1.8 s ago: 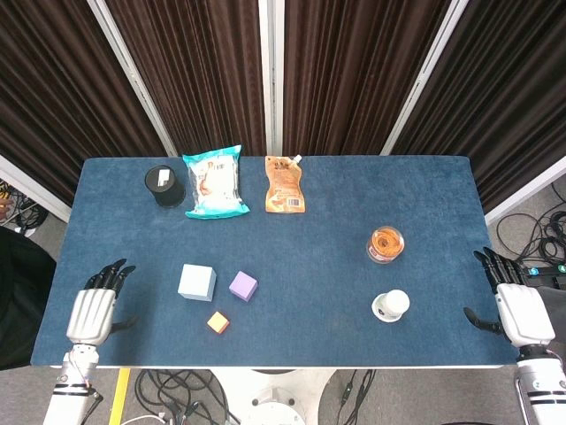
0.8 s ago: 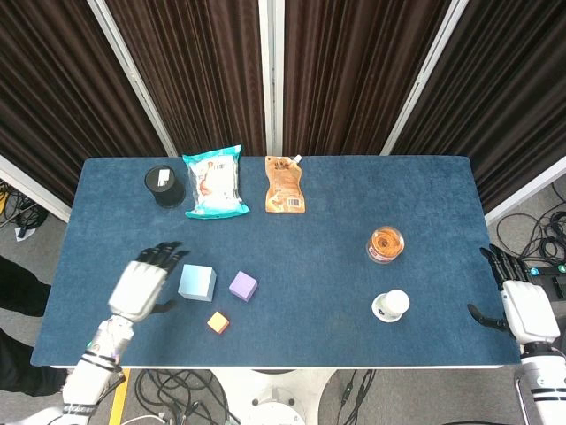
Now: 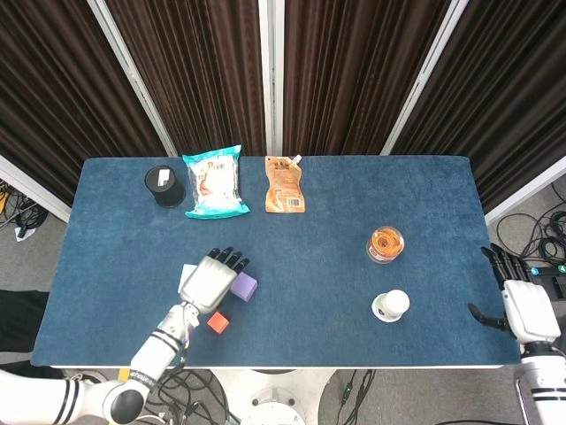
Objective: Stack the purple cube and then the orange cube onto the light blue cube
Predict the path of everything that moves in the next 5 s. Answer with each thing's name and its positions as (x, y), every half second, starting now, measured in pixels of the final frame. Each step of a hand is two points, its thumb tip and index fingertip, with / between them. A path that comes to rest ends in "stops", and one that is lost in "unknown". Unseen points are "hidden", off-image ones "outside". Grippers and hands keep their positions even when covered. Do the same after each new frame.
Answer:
purple cube: (243, 286) (243, 286) (243, 286) (243, 288) (248, 287) (237, 276) (213, 264) (202, 268) (201, 274) (199, 280) (197, 280)
left robot hand: (225, 299)/(249, 260) (228, 297)/(251, 265) (233, 295)/(258, 271) (234, 295)/(257, 274) (239, 294)/(260, 271) (228, 285)/(248, 256) (206, 275)/(223, 241) (194, 281)/(208, 245) (192, 288)/(209, 251) (189, 294)/(209, 258) (186, 294)/(205, 259)

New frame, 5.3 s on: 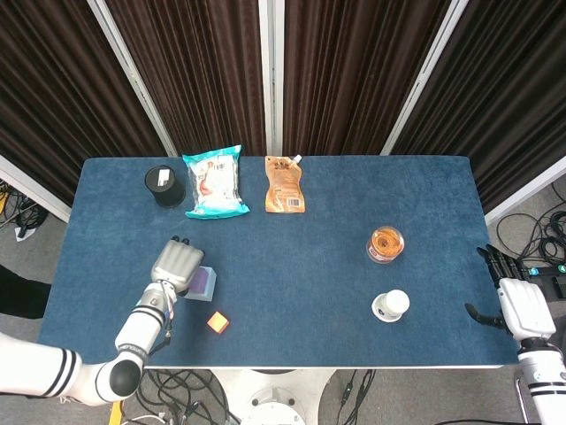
left robot hand: (184, 293)/(203, 259) (187, 293)/(209, 247) (171, 288)/(193, 234) (149, 281)/(166, 225) (195, 292)/(225, 260) (210, 329)/(238, 314) (216, 331)/(248, 329) (216, 330)/(251, 331) (215, 330)/(249, 328) (213, 329)/(245, 323) (212, 328)/(244, 322)

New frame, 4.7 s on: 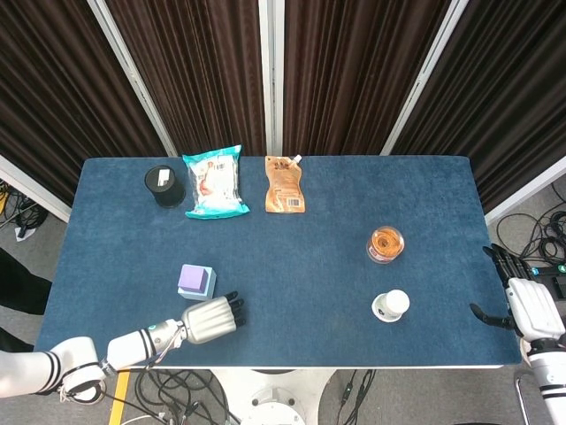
orange cube: hidden hidden hidden hidden (218, 323) (214, 307) hidden hidden hidden (190, 274) hidden
left robot hand: (212, 328)/(244, 322) (212, 328)/(244, 322) (211, 328)/(241, 322) (211, 328)/(242, 322) (211, 327)/(241, 318) (206, 311)/(235, 296) (198, 294)/(227, 278) (190, 285)/(219, 271) (186, 281)/(215, 265) (184, 281)/(216, 263) (187, 283)/(226, 260)

